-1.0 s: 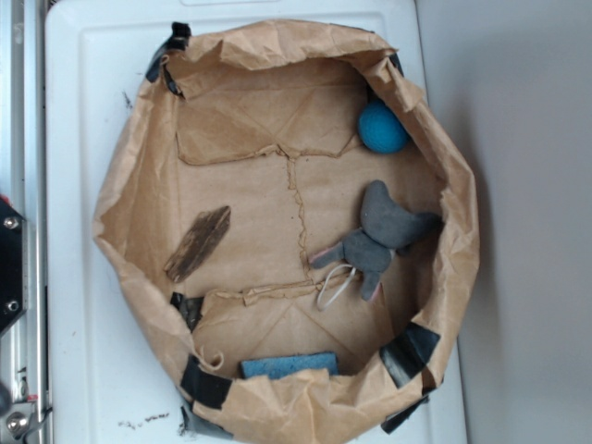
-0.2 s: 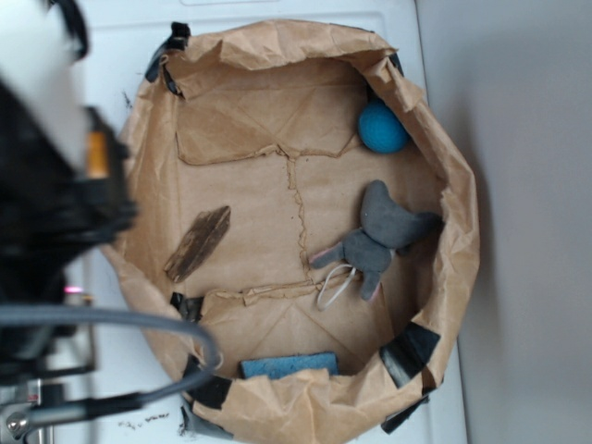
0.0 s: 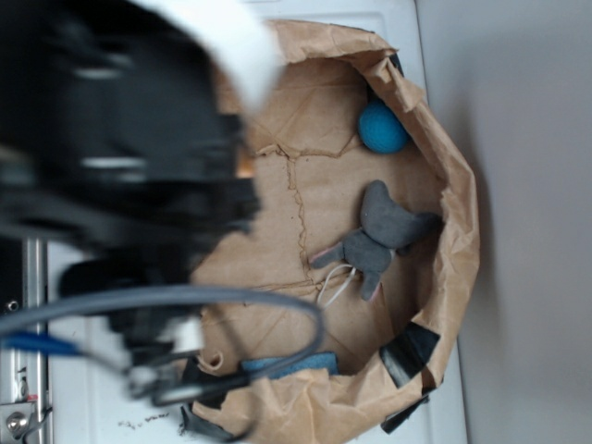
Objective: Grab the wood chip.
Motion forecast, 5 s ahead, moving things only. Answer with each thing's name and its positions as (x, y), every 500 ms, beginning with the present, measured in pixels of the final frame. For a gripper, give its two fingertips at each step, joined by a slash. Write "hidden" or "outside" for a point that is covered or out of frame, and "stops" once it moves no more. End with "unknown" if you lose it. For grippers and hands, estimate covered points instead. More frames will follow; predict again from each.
brown wood chip: hidden (198, 244) (198, 244) (198, 244) (198, 244) (198, 247) (198, 259) stops
black robot gripper: (153, 282)/(134, 190) (245, 278)/(227, 190) (264, 277)/(245, 190) (260, 277)/(240, 194) (257, 276)/(236, 199) (224, 255)/(197, 189) (240, 272)/(220, 209) (247, 273)/(230, 211) (244, 259)/(222, 192) (244, 261)/(207, 195) (239, 268)/(190, 205)

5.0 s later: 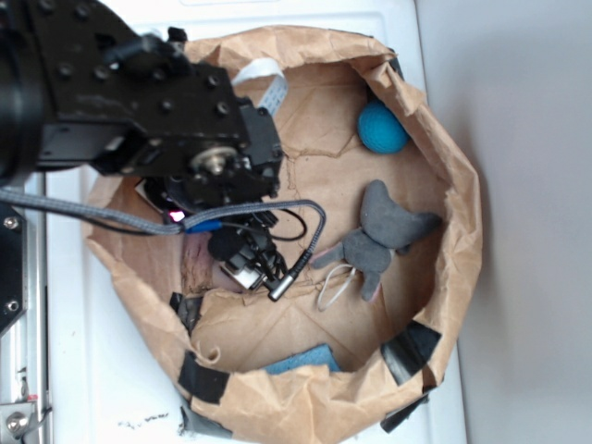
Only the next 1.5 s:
black robot gripper: (239, 268)/(190, 205) (241, 268)/(194, 211) (243, 268)/(198, 216) (245, 268)/(202, 220)

